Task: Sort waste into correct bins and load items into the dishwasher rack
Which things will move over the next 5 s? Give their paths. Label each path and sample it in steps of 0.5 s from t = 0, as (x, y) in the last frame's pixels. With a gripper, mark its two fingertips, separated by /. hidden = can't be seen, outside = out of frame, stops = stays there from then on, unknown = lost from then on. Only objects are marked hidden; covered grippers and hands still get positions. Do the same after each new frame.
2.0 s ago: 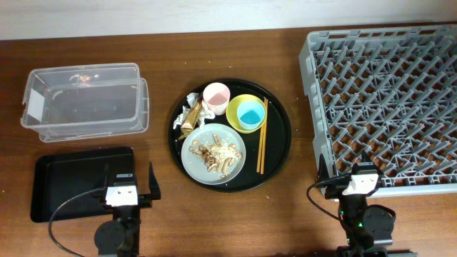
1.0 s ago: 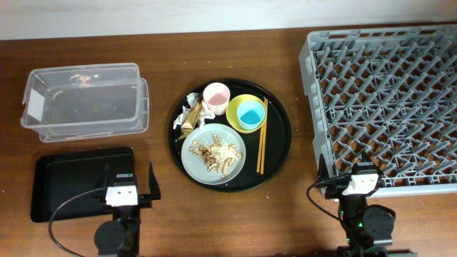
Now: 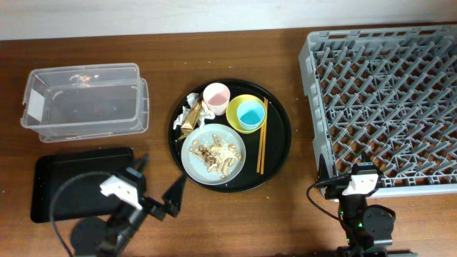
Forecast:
grey plate: (214, 153) (214, 153) (214, 153) (214, 153) (213, 153) (211, 154) (193, 155) (131, 158) (100, 164) (90, 165) (102, 154)
food scraps: (216, 155) (216, 155) (216, 155) (216, 155) (216, 155) (214, 155) (195, 156) (134, 162) (97, 174) (89, 185) (89, 186)
robot's left gripper: (153, 156)/(187, 175) (164, 117)/(195, 122) (237, 149)/(258, 154) (239, 160)/(252, 163) (244, 160)/(245, 160) (244, 160)/(244, 160) (239, 157)/(239, 157) (176, 134)/(176, 134) (109, 136)/(109, 136) (85, 134)/(85, 134) (68, 134)/(68, 134)

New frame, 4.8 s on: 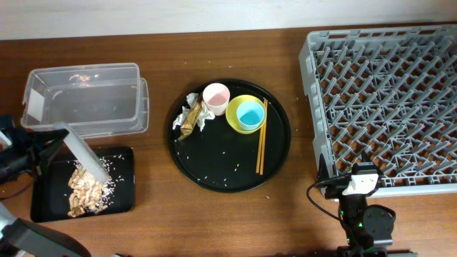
grey plate: (81, 152) (144, 159) (196, 163) (219, 158) stops
gold wrapper: (190, 119) hidden hidden (190, 119) (190, 119) (189, 120) (186, 119) (157, 111) (86, 104) stops
small white tissue: (181, 119) (181, 119) (181, 119) (181, 119) hidden hidden hidden (149, 118) (79, 122) stops
robot's left gripper: (68, 132)/(68, 132) (105, 137)/(105, 137) (232, 147)/(232, 147) (250, 153)/(253, 153) (176, 111)/(199, 105) (182, 117)/(202, 116) (186, 121)/(188, 121) (153, 94)/(153, 94) (83, 92)/(103, 63) (181, 112)/(195, 106) (196, 116)/(196, 116)

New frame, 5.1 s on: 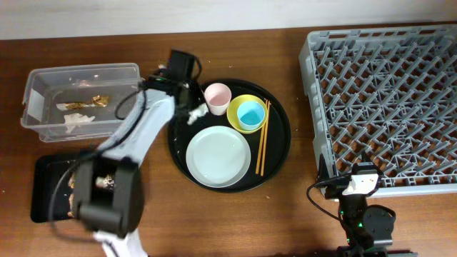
grey plate: (218, 156) (218, 156) (218, 156) (218, 156) (218, 156) (218, 156) (218, 156) (218, 156) (215, 157) (213, 157) (336, 96)
large crumpled white napkin: (193, 107) (112, 100) stops
robot's left gripper: (193, 103)/(193, 103) (77, 99)/(102, 71) (72, 133)/(100, 103) (58, 136)/(88, 106) stops
robot's right gripper: (322, 155)/(360, 152) (322, 155)/(360, 152) (322, 155)/(360, 152) (322, 155)/(360, 152) (297, 160)/(321, 141) (181, 174)/(206, 151) (238, 144)/(272, 139) (236, 164)/(258, 163) (237, 165)/(250, 164) (244, 159)/(244, 159) (393, 79)/(393, 79)

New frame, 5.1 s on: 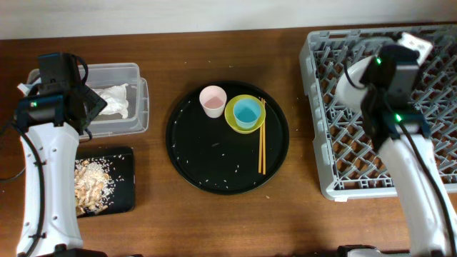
grey plate: (361, 84) (373, 101) (373, 101) (376, 90) (380, 47) (333, 52) (332, 54) stops
pink cup: (213, 101) (213, 101) (213, 101) (213, 101) (213, 101) (213, 101) (213, 101) (213, 101) (213, 101) hidden (394, 47)
robot's right gripper: (397, 60)/(397, 60) (396, 52)/(418, 60) (387, 99)/(404, 118) (386, 118)/(390, 123) (402, 45)/(403, 45) (365, 39)/(366, 39) (280, 35)/(322, 31) (188, 101)/(208, 91) (194, 109)/(203, 105) (196, 75)/(196, 74) (403, 30)/(404, 30)

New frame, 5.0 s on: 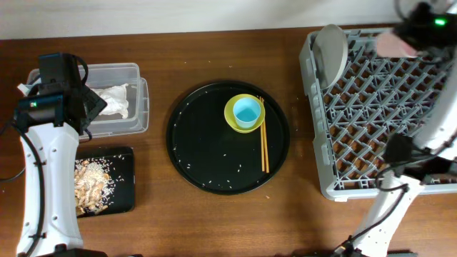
pink cup: (394, 45) (397, 70) (400, 79) (405, 74) (404, 71) (404, 90) (405, 98) stops
blue cup: (247, 113) (247, 113) (247, 113) (247, 113) (247, 113) (247, 113) (247, 113) (247, 113) (247, 113) (327, 68) (421, 53)
robot's right gripper: (395, 29)/(395, 30) (393, 60)/(394, 60) (408, 77)/(408, 78) (411, 73)/(411, 73) (402, 72)/(402, 72) (410, 100)/(412, 106) (392, 66)/(400, 72) (221, 110)/(238, 106) (230, 116)/(237, 114) (278, 52)/(279, 52) (449, 38)/(449, 38)

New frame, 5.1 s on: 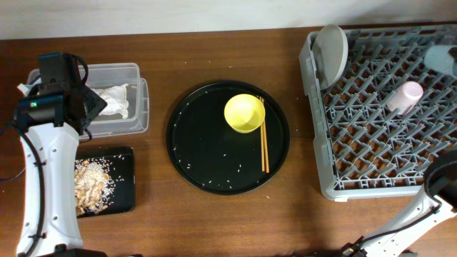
blue cup: (443, 60) (431, 69) (427, 89) (427, 92) (430, 94) (431, 94) (431, 94) hidden (431, 94) stops
yellow bowl: (244, 114) (244, 114) (244, 114) (244, 114) (244, 114) (244, 114) (243, 115) (358, 78) (404, 30) (378, 40) (398, 63)
robot's right gripper: (451, 49)/(451, 49) (430, 67)/(430, 67) outside/(456, 105) (419, 68)/(419, 68) (444, 89)/(444, 89) (286, 78)/(321, 78) (219, 129)/(231, 125) (310, 63)/(310, 63) (419, 6)/(420, 6) (373, 34)/(373, 34) (408, 59)/(415, 71)

